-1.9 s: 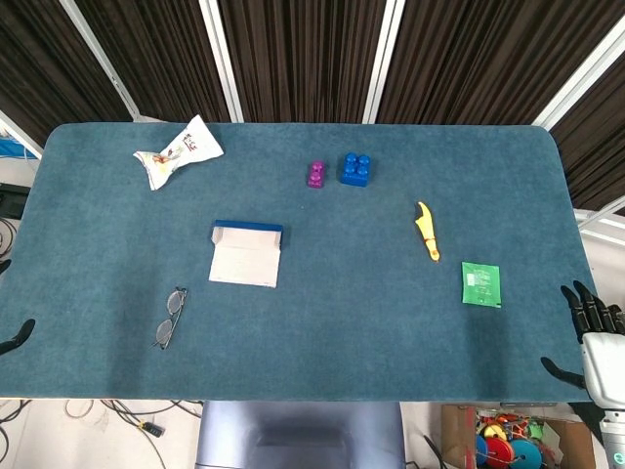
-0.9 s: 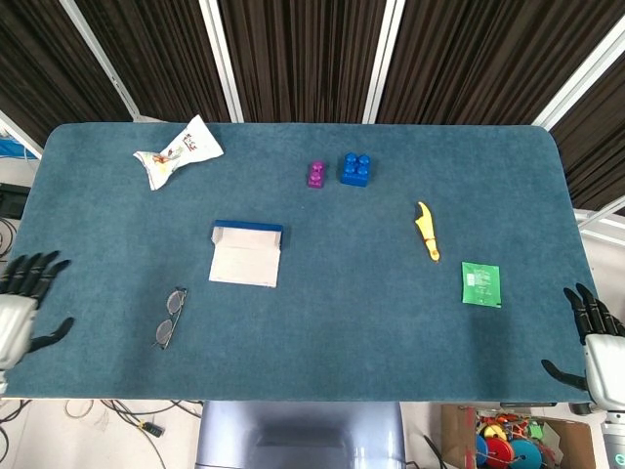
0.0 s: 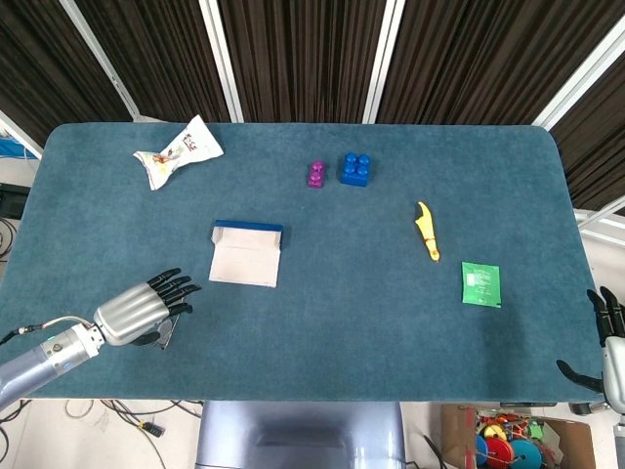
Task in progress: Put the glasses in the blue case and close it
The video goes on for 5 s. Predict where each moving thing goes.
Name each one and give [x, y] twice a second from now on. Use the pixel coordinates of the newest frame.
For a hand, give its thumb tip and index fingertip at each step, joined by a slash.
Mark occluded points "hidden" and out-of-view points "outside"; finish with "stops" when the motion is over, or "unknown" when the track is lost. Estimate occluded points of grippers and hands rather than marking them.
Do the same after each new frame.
thin-framed glasses: [170, 318] [170, 318] [170, 318] [170, 318] [170, 318] [170, 318] [170, 318] [168, 317] [164, 316] [165, 312] [181, 291]
left robot hand: [159, 335]/[191, 310] [155, 327]/[184, 308] [159, 320]/[186, 305] [170, 319]/[195, 308] [171, 320]/[195, 310] [170, 319]/[192, 310] [170, 318]/[190, 310] [169, 316]/[186, 309] [167, 314]/[183, 309] [167, 309]/[182, 304] [180, 285]/[190, 275]
right robot hand: [558, 362]/[589, 290] [568, 364]/[605, 294] [574, 365]/[615, 296] [577, 364]/[620, 297] stops

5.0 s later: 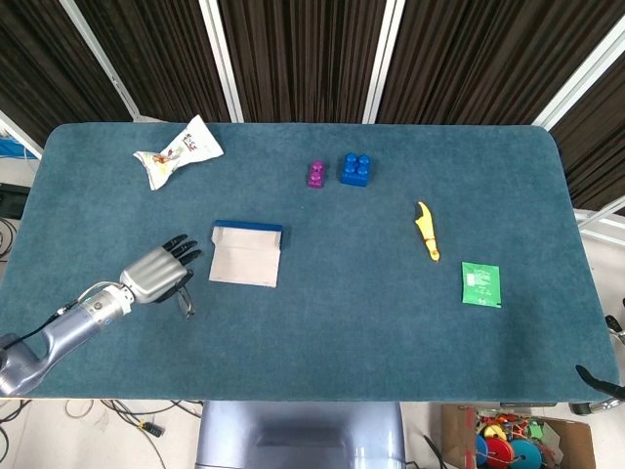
thin-framed glasses: [181, 291] [201, 264] [233, 261] [245, 250] stops
left robot hand: [180, 285]/[190, 275] [198, 263]/[209, 249] [228, 263]/[233, 251] [240, 254]/[244, 242] [239, 252]/[242, 239] [238, 252]/[240, 239] [242, 253]/[243, 237] [245, 256]/[247, 235] [228, 265]/[234, 233] [223, 286]/[232, 244] [229, 294]/[238, 249]

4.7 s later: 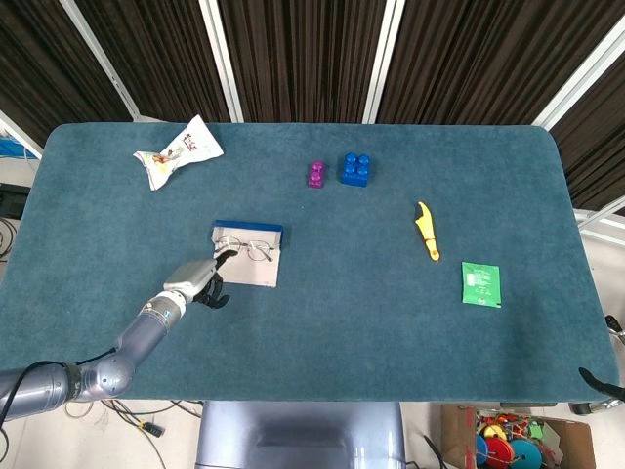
thin-framed glasses: [245, 249] [245, 249] [245, 249] [245, 249] [246, 245] [248, 240] stops
left robot hand: [228, 297]/[236, 252] [231, 292]/[239, 247] [234, 290]/[243, 246] [236, 290]/[245, 246] [238, 287]/[247, 242] [240, 279]/[249, 235] [242, 271]/[250, 231] [241, 277]/[252, 233] [234, 283]/[245, 244] [230, 294]/[245, 252] [233, 293]/[250, 252]

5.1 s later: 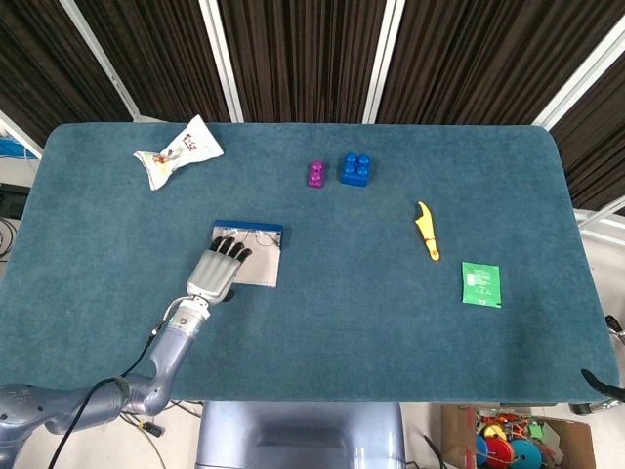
blue glasses case: [246, 253] [246, 253] [247, 252] [249, 241] [250, 234] [250, 232] [248, 234] [244, 243] [246, 245] [251, 245] [254, 245]
left robot hand: [233, 292]/[251, 251] [236, 289]/[253, 250] [237, 286]/[255, 250] [240, 273]/[252, 242] [243, 259]/[251, 231] [241, 253]/[248, 229] [237, 256]/[243, 233] [233, 262]/[238, 239] [233, 256]/[240, 232] [240, 250]/[248, 224] [246, 247]/[255, 217]

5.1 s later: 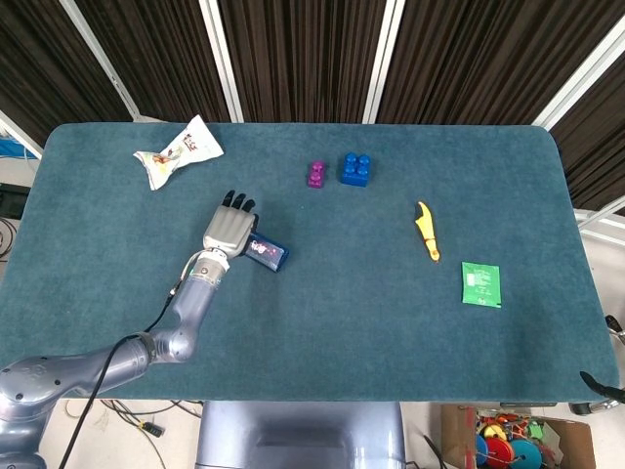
left robot hand: [247, 246]/[257, 216] [248, 244]/[263, 205] [246, 243]/[260, 202] [240, 249]/[255, 211] [239, 257]/[258, 224] [246, 255]/[264, 226] [249, 254]/[265, 230] [249, 255]/[270, 219] [220, 259]/[241, 207] [135, 291]/[144, 228] [95, 311]/[93, 243]
right robot hand: [581, 372]/[623, 304] [581, 372]/[623, 304] [581, 373]/[623, 304] [580, 373]/[623, 304] [581, 372]/[623, 304] [581, 372]/[623, 304] [581, 372]/[623, 304] [581, 373]/[623, 304] [582, 372]/[623, 304] [578, 364]/[620, 294] [555, 356]/[586, 283]

